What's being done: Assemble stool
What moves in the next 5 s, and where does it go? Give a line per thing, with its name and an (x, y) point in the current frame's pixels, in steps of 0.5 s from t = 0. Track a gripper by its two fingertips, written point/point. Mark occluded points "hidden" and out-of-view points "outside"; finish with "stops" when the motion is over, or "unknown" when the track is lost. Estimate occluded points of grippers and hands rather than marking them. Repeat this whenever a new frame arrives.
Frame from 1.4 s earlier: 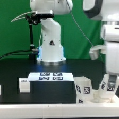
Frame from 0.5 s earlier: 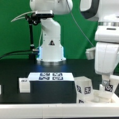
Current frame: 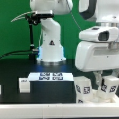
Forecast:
white tagged stool leg: (107, 89) (106, 88) (105, 88) (103, 88) (103, 88) stops
white tagged stool leg: (83, 89) (84, 89) (85, 89) (86, 90) stops
gripper: (102, 84)/(111, 83) (101, 84)/(112, 84) (101, 82)/(112, 84) (104, 83)/(111, 85) (107, 83)/(107, 86) (109, 83)/(108, 87) (108, 70)/outside (103, 72)/outside (98, 75)/outside (102, 76)/(116, 72) (104, 79)/(113, 74)

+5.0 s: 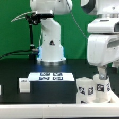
white tagged stool leg: (102, 87) (103, 87) (105, 87) (106, 87) (105, 87) (107, 88) (108, 89) (108, 89) (107, 89) (104, 89) (104, 89)
white tagged stool leg: (86, 90) (86, 90) (86, 90) (86, 90) (85, 90) (85, 88) (85, 89) (84, 88) (84, 85) (80, 87) (80, 87)
round white stool seat: (94, 99) (94, 99) (94, 99) (94, 99) (94, 99) (94, 98) (94, 99) (93, 97) (92, 96) (91, 98) (91, 98)
gripper: (104, 79)/(113, 74) (102, 87)/(112, 83) (103, 86)/(112, 84) (100, 85)/(112, 85) (100, 84)/(111, 86) (102, 83)/(108, 86) (105, 85)/(105, 88) (108, 84)/(104, 87) (111, 85)/(106, 87) (112, 79)/(108, 83) (107, 71)/(116, 72)

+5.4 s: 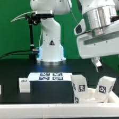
white tagged stool leg: (104, 89) (104, 89) (104, 89) (104, 89) (104, 89) (104, 90) (101, 90) (94, 90) (87, 89) (83, 89) (81, 88)
white tagged stool leg: (80, 87) (80, 87) (80, 87) (80, 87) (80, 87) (80, 87) (81, 85) (85, 84) (90, 83) (93, 83) (94, 84)
round white stool seat: (91, 98) (91, 98) (91, 98) (91, 98) (91, 98) (92, 98) (93, 98) (93, 99) (94, 99) (94, 99) (93, 99)
gripper: (102, 72)/outside (97, 77)/outside (98, 78)/(118, 73) (95, 79)/(111, 74) (97, 86)/(109, 81) (98, 88)/(107, 85) (95, 87)/(106, 86) (87, 86)/(99, 88) (85, 85)/(95, 88) (83, 83)/(86, 87) (83, 82)/(86, 88)

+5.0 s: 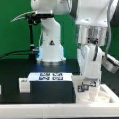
gripper: (83, 82)/(86, 88) (78, 64)/(83, 68) (78, 64)/(83, 68) (59, 65)/(65, 68) (43, 66)/(56, 68) (24, 71)/(42, 71) (21, 74)/(41, 73) (10, 79)/(30, 78) (12, 80)/(32, 78) (13, 78)/(33, 76) (15, 84)/(34, 82)

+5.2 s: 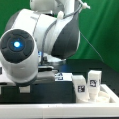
white tagged stool leg: (25, 85) (24, 85) (24, 85) (27, 75) (30, 65) (48, 61) (71, 60) (94, 58) (101, 62) (105, 69) (107, 76)
gripper: (15, 85)/(34, 83) (18, 84)/(29, 84) (19, 84)/(28, 83) (24, 61)/(34, 60) (22, 62)/(33, 62) (46, 50)/(57, 49) (68, 46)/(79, 47) (92, 50)/(104, 50) (100, 56)/(111, 57) (99, 60)/(110, 61) (103, 68)/(113, 70)

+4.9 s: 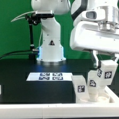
white tagged stool leg: (81, 88) (80, 88) (79, 88) (77, 87) (77, 87) (78, 87) (80, 87) stops
white tagged stool leg: (94, 84) (94, 84) (94, 84) (94, 83) (93, 83) (94, 83) (96, 83) stops
white tagged stool leg: (106, 75) (108, 81) (108, 82) (104, 82) (103, 84) (103, 86) (105, 88) stops
round white stool seat: (93, 99) (93, 99) (92, 99) (90, 98) (90, 98) (91, 98) (92, 98) stops
gripper: (101, 67)/(111, 69) (104, 74)/(114, 75) (103, 74)/(112, 75) (99, 74)/(109, 75) (97, 75)/(107, 76) (97, 79)/(107, 80) (101, 81)/(110, 82) (96, 80)/(115, 82) (97, 78)/(117, 80) (98, 60)/outside (91, 60)/(113, 60)

